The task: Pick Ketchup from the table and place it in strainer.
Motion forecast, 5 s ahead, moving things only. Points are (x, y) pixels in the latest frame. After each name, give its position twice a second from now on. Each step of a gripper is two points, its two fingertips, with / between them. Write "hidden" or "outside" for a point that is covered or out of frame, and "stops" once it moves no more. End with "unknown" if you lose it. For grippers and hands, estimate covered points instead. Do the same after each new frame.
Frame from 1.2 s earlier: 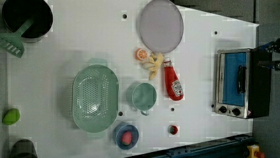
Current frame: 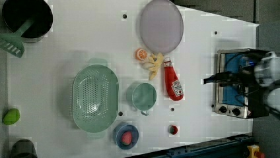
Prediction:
red ketchup bottle: (173, 81) (173, 81) (173, 81) (174, 81) (180, 77) (202, 73) (213, 70) (181, 78) (134, 89) (105, 94) (96, 97)
black robot gripper: (203, 81)/(212, 81) (191, 80)/(200, 81) (177, 83)/(187, 83) (165, 91)/(180, 89) (171, 88)/(185, 86) (193, 85)/(208, 84) (202, 84)/(218, 83) (169, 93)/(187, 92) (121, 104)/(139, 102) (96, 106)/(114, 105) (107, 90)/(127, 94)

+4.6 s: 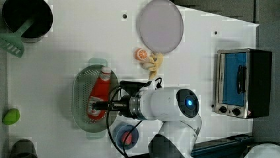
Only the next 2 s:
red ketchup bottle: (99, 95) (95, 98) stops
black robot gripper: (91, 106)/(110, 105) (114, 84)/(135, 89) (181, 56)/(199, 69) (249, 56)/(261, 79) (264, 65)/(276, 86)

